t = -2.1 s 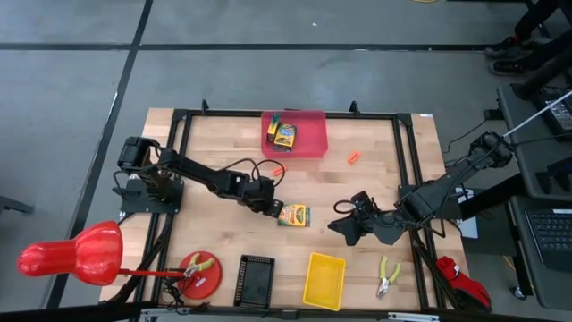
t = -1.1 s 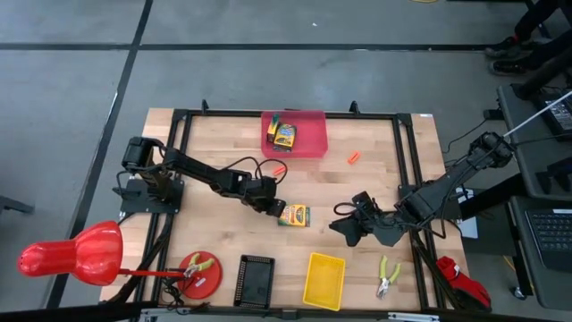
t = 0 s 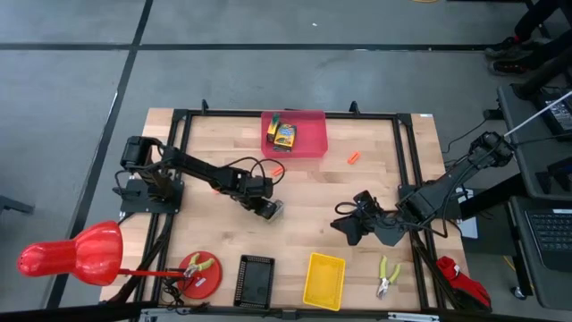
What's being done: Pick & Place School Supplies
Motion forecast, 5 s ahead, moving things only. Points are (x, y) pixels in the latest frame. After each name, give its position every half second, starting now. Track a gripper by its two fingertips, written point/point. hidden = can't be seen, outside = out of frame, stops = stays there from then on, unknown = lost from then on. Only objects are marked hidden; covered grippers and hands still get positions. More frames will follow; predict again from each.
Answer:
yellow and green crayon box: (274, 211) (274, 211) (274, 210) (274, 209) (274, 208) (274, 207) (289, 185) (295, 123) (308, 126) stops
robot's left gripper: (259, 209)/(263, 212) (253, 192)/(258, 195) (264, 195)/(266, 200) (269, 202)/(270, 213) (273, 208)/(275, 218) (275, 206)/(275, 209) (286, 178)/(286, 178) (293, 119)/(293, 120) (303, 124)/(304, 125) (287, 117)/(294, 121) (231, 175)/(234, 182)
robot's right gripper: (331, 224)/(334, 222) (331, 224)/(334, 222) (331, 222)/(334, 219) (332, 221)/(335, 218) (332, 221)/(335, 218) (332, 220)/(335, 217) (332, 217)/(336, 215) (335, 211)/(338, 209) (334, 210)/(338, 208) (334, 211)/(338, 209) (333, 207)/(336, 204)

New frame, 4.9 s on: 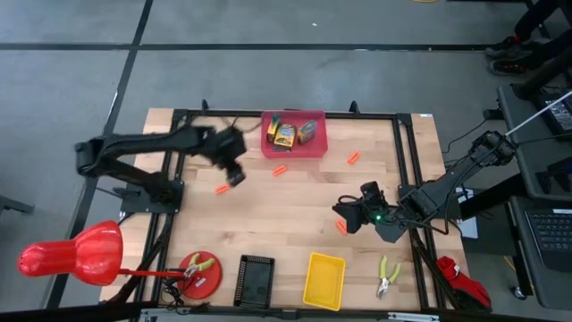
orange eraser: (223, 189) (223, 189) (223, 189) hidden hidden hidden (276, 155) (279, 222) (257, 260) stops
robot's left gripper: (238, 167)/(242, 173) (217, 181)/(221, 189) (219, 185)/(223, 193) (221, 184)/(225, 192) (224, 187)/(226, 191) (249, 175)/(251, 178) (278, 157)/(280, 159) (282, 221)/(283, 223) (256, 266)/(257, 269) (256, 263)/(258, 271) (276, 188)/(281, 195)
robot's right gripper: (333, 207)/(336, 205) (333, 207)/(336, 205) (332, 208)/(336, 206) (332, 210)/(335, 207) (332, 211)/(335, 209) (332, 210)/(335, 208) (332, 210)/(335, 207) (332, 207)/(335, 205) (329, 217)/(332, 214) stops

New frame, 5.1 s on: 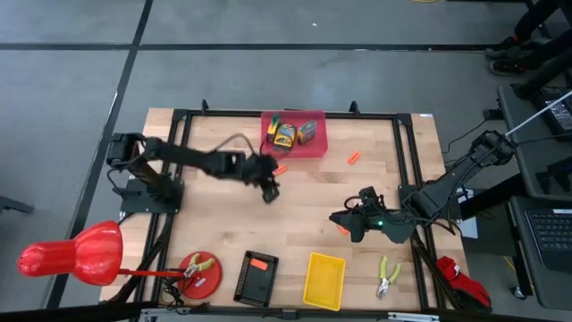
yellow and green crayon box: (307, 131) (307, 131) (302, 149) (297, 167) (293, 174) stops
yellow and green crayon box: (284, 137) (285, 136) hidden hidden (273, 182) stops
yellow and green crayon box: (273, 128) (273, 127) hidden hidden hidden hidden (251, 173) stops
pink plastic bin: (294, 134) (294, 134) (286, 142) (279, 150) stops
orange eraser: (279, 170) (279, 170) (280, 183) (281, 197) (277, 205) (265, 245) (257, 272) (263, 263) hidden (263, 262) (263, 262)
robot's left gripper: (275, 178)/(279, 186) (274, 169)/(276, 178) (280, 173)/(282, 181) (279, 202)/(280, 205) (276, 204)/(277, 207) (251, 254)/(252, 258) (256, 274)/(256, 279) (261, 259)/(262, 268) (271, 257)/(274, 266) (278, 233)/(282, 242) (275, 173)/(279, 181)
robot's right gripper: (330, 217)/(332, 215) (330, 213)/(333, 210) (334, 217)/(336, 214) (336, 217)/(338, 214) (337, 218)/(339, 216) (337, 217)/(339, 214) (337, 222)/(338, 219) (343, 226)/(344, 223) (351, 225)/(351, 221) (351, 220)/(351, 216) (346, 221)/(347, 217)

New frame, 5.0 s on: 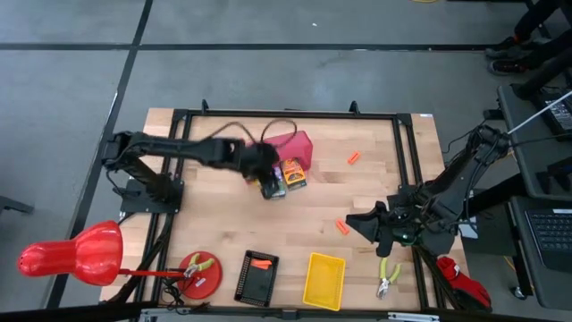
yellow and green crayon box: (293, 174) (292, 167) (289, 154) (286, 135) stops
yellow and green crayon box: (251, 173) (252, 163) (253, 151) (254, 140) hidden hidden (254, 140) stops
pink plastic bin: (276, 154) (274, 147) (273, 140) (273, 134) stops
robot's left gripper: (275, 173)/(279, 181) (277, 134)/(282, 140) (276, 121)/(281, 126) (280, 122)/(286, 126) (282, 195)/(284, 204) (293, 229)/(295, 237) (316, 217)/(315, 226) (323, 201)/(321, 210) (289, 187)/(287, 197) (271, 182)/(271, 194) (266, 191)/(267, 204)
robot's right gripper: (346, 221)/(347, 217) (346, 218)/(346, 214) (345, 222)/(345, 217) (345, 222)/(345, 218) (346, 221)/(347, 216) (372, 218)/(373, 212) (378, 221)/(378, 216) (370, 240)/(369, 235) (342, 227)/(345, 224) (342, 231)/(346, 228) (338, 228)/(345, 222)

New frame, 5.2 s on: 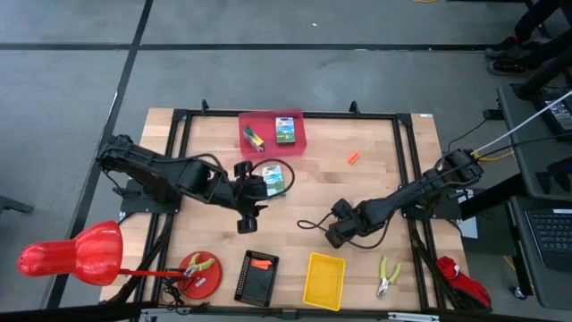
orange eraser: hidden hidden hidden (267, 259) (258, 268) (252, 265) stops
robot's left gripper: (266, 193)/(267, 206) (247, 179)/(249, 192) (218, 155)/(224, 166) (222, 168)/(230, 175) (231, 176)/(238, 184) (235, 182)/(240, 191) (267, 219)/(267, 231) (267, 206)/(270, 217) (261, 203)/(265, 214) (263, 202)/(267, 212) (266, 199)/(270, 209)
robot's right gripper: (338, 229)/(345, 223) (340, 228)/(343, 226) (292, 233)/(294, 229) (266, 262)/(268, 258) (259, 279)/(261, 272) (255, 272)/(258, 265) (273, 258)/(276, 250) (336, 206)/(343, 202) (361, 172)/(368, 173) (353, 155)/(359, 158) (353, 159)/(358, 163)

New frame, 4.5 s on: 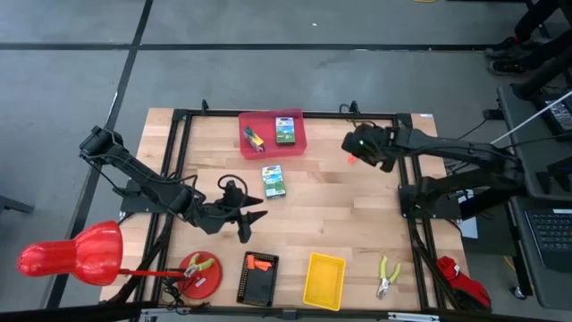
orange eraser: (353, 157) (353, 157) (353, 157) (353, 156) (353, 156) (355, 157) hidden (316, 202) (302, 219) (292, 222) (292, 222)
robot's left gripper: (263, 202)/(267, 212) (266, 199)/(270, 209) (266, 199)/(270, 208) (269, 195)/(273, 204) (271, 194)/(275, 203) (272, 194)/(276, 203) (264, 185)/(270, 193) (256, 205)/(261, 213) (279, 219)/(281, 227) (295, 218)/(294, 227) (295, 220)/(294, 225)
robot's right gripper: (354, 154)/(359, 157) (352, 160)/(357, 165) (351, 155)/(356, 159) (351, 156)/(356, 160) (352, 155)/(357, 159) (354, 157)/(356, 158) (340, 169)/(342, 170) (314, 214)/(315, 214) (293, 226)/(294, 225) stops

